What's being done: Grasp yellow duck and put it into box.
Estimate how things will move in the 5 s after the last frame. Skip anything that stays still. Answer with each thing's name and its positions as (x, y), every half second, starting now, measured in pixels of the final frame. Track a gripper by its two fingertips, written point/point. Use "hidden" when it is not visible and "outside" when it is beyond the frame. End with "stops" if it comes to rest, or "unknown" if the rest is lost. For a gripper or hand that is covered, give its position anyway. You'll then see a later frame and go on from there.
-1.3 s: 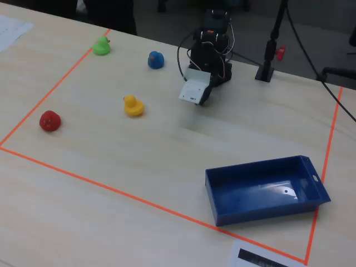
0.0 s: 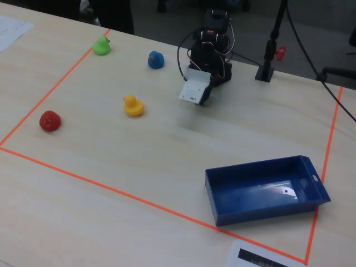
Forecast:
black robot gripper: (196, 104)/(200, 105) (196, 104)/(200, 105) (196, 104)/(200, 105) (196, 104)/(200, 105) (188, 109)/(193, 110) (146, 97)/(151, 99) (126, 87)/(131, 94) (127, 90)/(134, 101) (121, 98)/(127, 108) (117, 98)/(121, 108) (124, 98)/(128, 105)

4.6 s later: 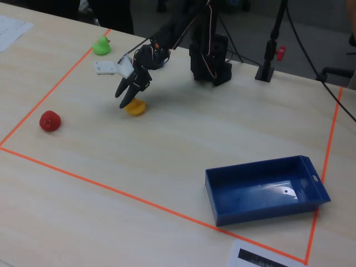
yellow rubber duck: (135, 106) (139, 101) (148, 91) (178, 99) (220, 120) (250, 149) (252, 169) (266, 186) (274, 195) stops
black robot gripper: (116, 97)/(121, 108) (126, 98)/(130, 104) (136, 92)/(141, 97) (167, 101)/(174, 105) (210, 125)/(220, 126) (243, 156)/(254, 156) (244, 174)/(260, 173) (253, 168)/(270, 167) (201, 120)/(209, 120) (193, 103)/(197, 104) (196, 104)/(200, 105)

